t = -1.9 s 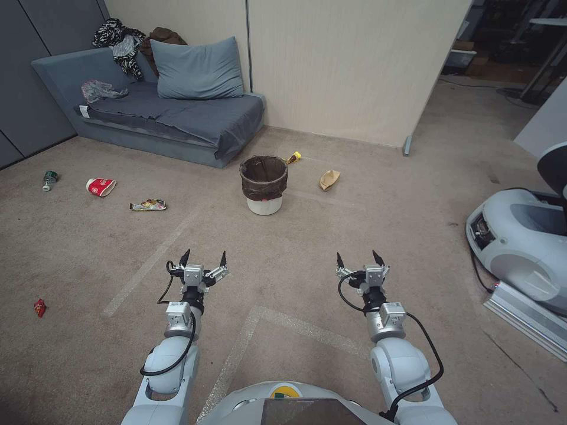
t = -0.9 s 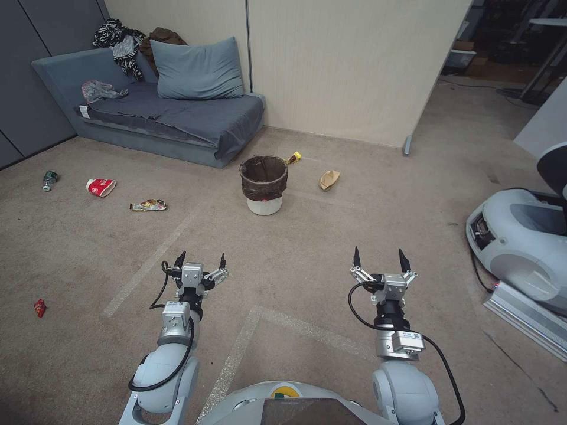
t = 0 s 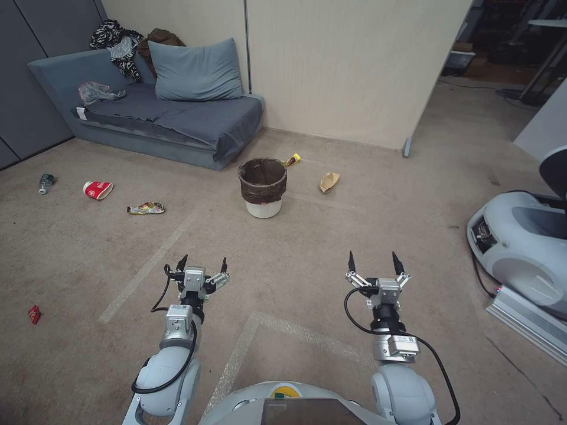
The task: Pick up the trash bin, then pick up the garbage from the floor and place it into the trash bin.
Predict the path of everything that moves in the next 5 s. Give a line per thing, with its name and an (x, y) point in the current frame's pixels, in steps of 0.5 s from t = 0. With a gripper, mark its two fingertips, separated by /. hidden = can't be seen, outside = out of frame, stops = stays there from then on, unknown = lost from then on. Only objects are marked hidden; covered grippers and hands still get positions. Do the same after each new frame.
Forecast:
white trash bin with dark liner: (262, 188) (261, 208) (259, 236) (257, 270) (257, 268) (257, 267) (257, 267) (257, 267) (258, 268) (259, 275) (250, 273)
brown paper bag: (330, 182) (334, 199) (340, 221) (348, 247) stops
yellow snack wrapper: (291, 160) (291, 173) (292, 189) (294, 208) stops
robot's left gripper: (190, 255)/(227, 257) (192, 255)/(229, 258) (199, 253)/(235, 257) (199, 254)/(236, 257) (207, 253)/(242, 254) (213, 257)/(243, 254) (206, 261)/(236, 256) (211, 265)/(238, 260) (223, 269)/(238, 265) (229, 270)/(231, 269) (229, 270)/(230, 270)
robot's right gripper: (391, 253)/(351, 252) (389, 255)/(350, 254) (389, 255)/(349, 255) (392, 252)/(351, 252) (391, 251)/(350, 252) (382, 249)/(343, 249) stops

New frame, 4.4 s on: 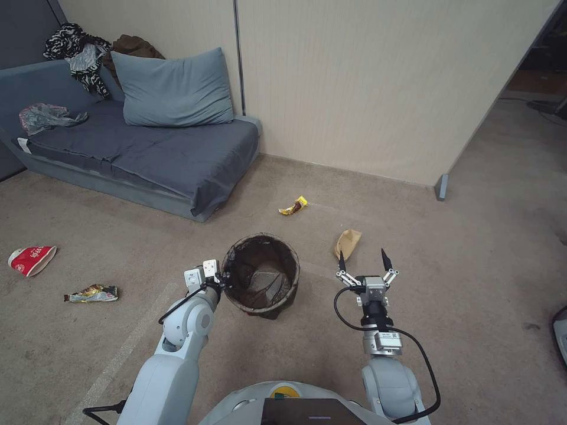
white trash bin with dark liner: (261, 275) (252, 273) (243, 271) (239, 270) (243, 271) (244, 273) (246, 272) (248, 271) (250, 270) (253, 271) (254, 273)
brown paper bag: (348, 245) (348, 245) (348, 245) (348, 245) (348, 245) (348, 250) (351, 256) (353, 262) (355, 267) stops
yellow snack wrapper: (294, 206) (294, 206) (294, 206) (294, 206) (294, 206) (293, 211) (294, 215) (295, 219) stops
robot's left gripper: (228, 270)/(231, 269) (229, 270)/(230, 270) (227, 271)/(229, 271) (205, 260)/(207, 259) (204, 250)/(206, 249) (205, 250)/(208, 249) (206, 251)/(209, 250) (207, 251)/(209, 251) (209, 247)/(212, 247) (218, 248)/(220, 248) (220, 249)/(222, 249)
robot's right gripper: (380, 250)/(341, 251) (380, 250)/(341, 251) (382, 248)/(343, 249) (385, 244)/(345, 243) (386, 244)/(345, 244) (387, 244)/(347, 244) (386, 245)/(346, 244) (384, 244)/(344, 244) (383, 245)/(347, 241) (375, 268)/(345, 263) (368, 269)/(340, 265)

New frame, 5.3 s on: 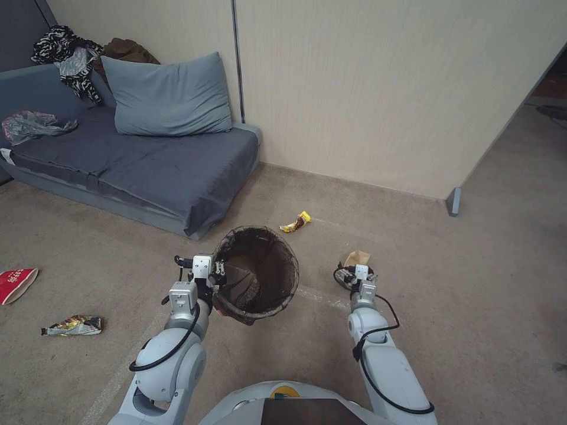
brown paper bag: (355, 267) (355, 267) (356, 265) (357, 264) (357, 263) (361, 243) (341, 196) (306, 214) (271, 232) (252, 244) (254, 259)
robot's right gripper: (367, 268)/(339, 264) (365, 265)/(340, 261) (358, 272)/(342, 270) (352, 274)/(350, 273) (352, 272)/(352, 272) (355, 257)/(355, 257) (339, 215)/(339, 215) (275, 235)/(275, 235) (258, 262)/(258, 262) (258, 271)/(258, 271) (266, 266)/(254, 277)

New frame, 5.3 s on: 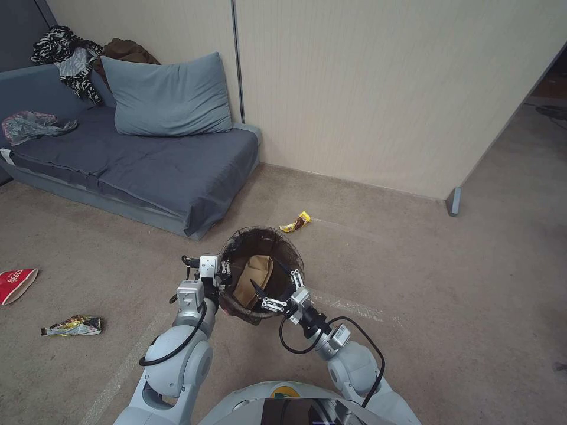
yellow snack wrapper: (296, 223) (296, 223) (296, 223) (296, 223) (296, 223) (298, 237) (302, 254) (302, 259) stops
robot's left gripper: (227, 251)/(229, 251) (227, 252)/(229, 252) (223, 251)/(225, 251) (219, 249)/(222, 249) (219, 249)/(221, 249) (220, 249)/(222, 249) (220, 250)/(222, 250) (220, 250)/(222, 250) (217, 248)/(219, 248) stops
robot's right gripper: (272, 262)/(251, 282) (292, 238)/(260, 261) (353, 228)/(314, 234) (367, 247)/(328, 248) (366, 247)/(328, 248) (364, 247)/(326, 248) (359, 247)/(322, 250) (355, 244)/(317, 249) (348, 230)/(314, 234) (328, 234)/(301, 230) (314, 254)/(290, 250)

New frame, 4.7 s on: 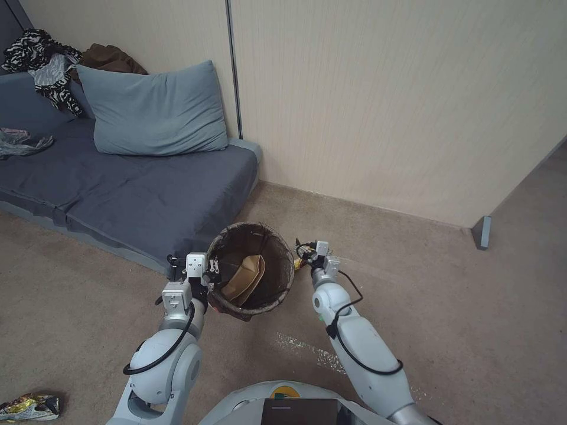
yellow snack wrapper: (302, 259) (302, 259) (302, 259) (302, 260) (303, 260) (305, 258) (310, 250) (317, 225) (287, 228) (267, 240) (260, 265)
robot's right gripper: (321, 240)/(296, 236) (313, 259)/(290, 256) (308, 256)/(286, 253) (304, 257)/(291, 255) (300, 261)/(299, 260) (300, 261)/(300, 261) (309, 254)/(309, 254) (321, 210)/(321, 210) (291, 198)/(291, 198) (270, 227)/(270, 227) (257, 259)/(256, 259)

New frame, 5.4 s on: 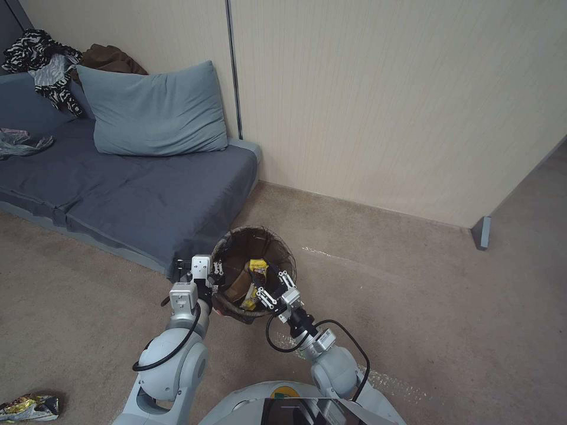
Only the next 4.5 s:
white trash bin with dark liner: (253, 274) (254, 275) (259, 284) stops
brown paper bag: (245, 282) (246, 284) (249, 292) stops
yellow snack wrapper: (254, 284) (253, 287) (259, 295) stops
robot's left gripper: (218, 251)/(220, 251) (219, 252)/(222, 252) (225, 258)/(227, 258) (223, 256)/(226, 257) (222, 254)/(225, 254) (221, 254)/(224, 254) (225, 260)/(228, 260) stops
robot's right gripper: (262, 262)/(248, 272) (274, 254)/(244, 277) (335, 220)/(295, 229) (382, 242)/(344, 242) (389, 251)/(351, 250) (389, 256)/(351, 255) (387, 250)/(350, 249) (386, 247)/(350, 246) stops

